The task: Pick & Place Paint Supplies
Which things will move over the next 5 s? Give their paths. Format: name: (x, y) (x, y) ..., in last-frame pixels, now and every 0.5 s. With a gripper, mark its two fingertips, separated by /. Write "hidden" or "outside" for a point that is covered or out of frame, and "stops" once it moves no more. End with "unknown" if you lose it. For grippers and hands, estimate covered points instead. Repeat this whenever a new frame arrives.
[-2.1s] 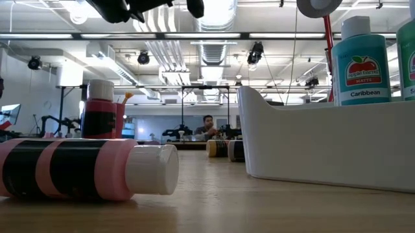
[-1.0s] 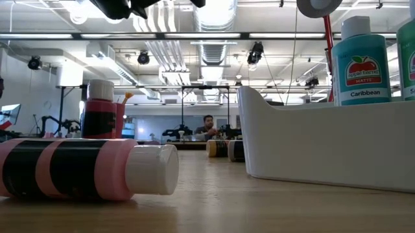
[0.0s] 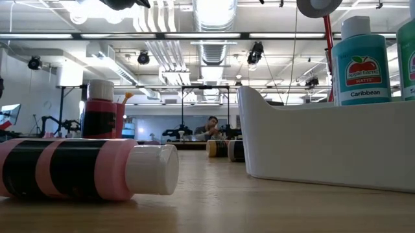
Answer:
dark paintbrush with orange bristles: (261, 1) (255, 3) (207, 22) (143, 49) (118, 64) (117, 83) (116, 103) (115, 115) (113, 121) stops
robot's left gripper: outside outside outside (152, 24)/(152, 24) (124, 40)/(125, 40) (119, 62)/(120, 62) (119, 81)/(120, 81) (121, 91)/(121, 91) (121, 95)/(122, 96) (121, 87)/(129, 88) (125, 75)/(135, 76)
robot's right gripper: outside outside outside (271, 14)/(274, 24) (270, 16)/(274, 25) (268, 16)/(273, 26) stops

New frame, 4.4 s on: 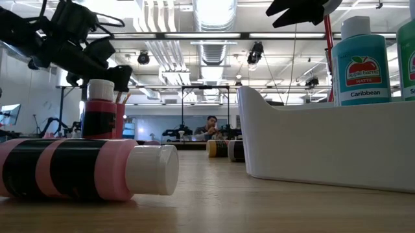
robot's left gripper: (121, 89)/(128, 90) (123, 82)/(133, 83) (150, 36)/(155, 32) (156, 36)/(159, 31) (179, 63)/(181, 59) (197, 60)/(199, 56) (180, 84)/(181, 82) (193, 78)/(193, 75) (193, 82)/(192, 79) (194, 80)/(193, 75) (180, 87)/(177, 84)
robot's right gripper: (267, 15)/(273, 26) (267, 14)/(272, 24) (267, 14)/(273, 25) (266, 14)/(271, 22) (265, 4)/(268, 17) outside outside (298, 25)/(297, 34) (262, 54)/(265, 59) (248, 81)/(247, 82) (241, 102)/(240, 103)

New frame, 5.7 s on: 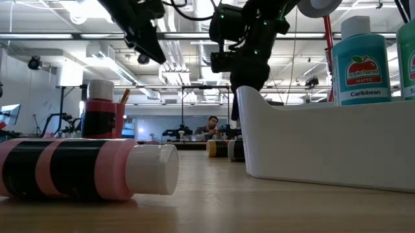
yellow paint bottle with black stripes: (225, 148) (225, 142) (225, 136) (233, 92) (243, 32) hidden hidden hidden hidden hidden hidden
robot's left gripper: (161, 63)/(164, 61) (158, 57)/(161, 55) (159, 54)/(162, 51) (162, 50)/(164, 45) (179, 18)/(179, 1) outside outside outside outside outside outside
robot's right gripper: (232, 118)/(233, 119) (232, 126)/(229, 126) (237, 159)/(234, 157) (232, 107)/(230, 106) (246, 5)/(244, 2) outside outside outside outside outside outside

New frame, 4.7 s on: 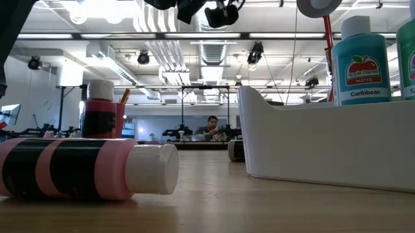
yellow paint bottle with black stripes: hidden hidden hidden hidden hidden hidden hidden (248, 6) (246, 12) (261, 13) (289, 17)
robot's right gripper: outside outside outside outside outside outside outside (312, 2)/(319, 10) (319, 15)/(328, 26) stops

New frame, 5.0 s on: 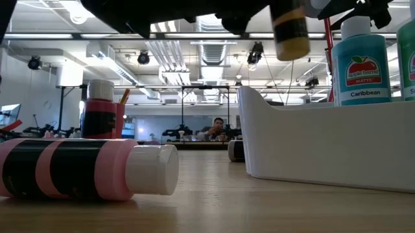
yellow paint bottle with black stripes: (289, 17) (338, 36) (313, 96) (294, 106) (276, 115) (268, 118) stops
robot's left gripper: outside outside (334, 45)/(343, 39) (309, 70)/(317, 65) (295, 77)/(301, 71) (290, 85)/(299, 78) (272, 23)/(279, 7) (159, 35)/(164, 31) (145, 73)/(153, 73) (165, 101)/(171, 102) (168, 130)/(174, 131)
robot's right gripper: (318, 18)/(329, 28) (319, 22)/(328, 31) (319, 23)/(328, 32) (319, 26)/(328, 35) (320, 26)/(328, 34) (319, 26)/(328, 35) (319, 26)/(328, 35) (317, 31)/(324, 36) (307, 33)/(317, 39) (301, 43)/(311, 49) (295, 50)/(307, 58)

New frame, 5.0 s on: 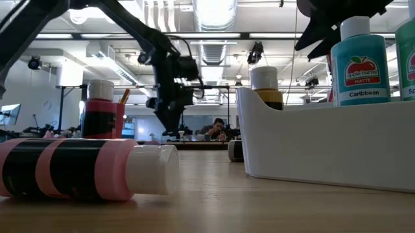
thin black paintbrush: hidden hidden hidden hidden hidden (179, 138) (187, 75) (159, 42) (128, 48) (117, 70) (116, 89)
robot's left gripper: (168, 130)/(174, 131) (163, 144)/(169, 144) (163, 147)/(169, 148) (164, 151)/(170, 150) (170, 151)/(171, 151) (186, 141)/(186, 141) (207, 59)/(207, 59) (168, 14)/(168, 14) (128, 26)/(128, 26) (125, 58)/(125, 58) (124, 72)/(124, 72)
robot's right gripper: (295, 50)/(307, 58) (290, 64)/(304, 68) (291, 68)/(303, 72) (289, 67)/(303, 71) (289, 66)/(302, 70) (289, 66)/(301, 70) (288, 66)/(302, 70) (288, 66)/(302, 71) (289, 66)/(301, 71) (288, 65)/(300, 70) (286, 64)/(300, 70)

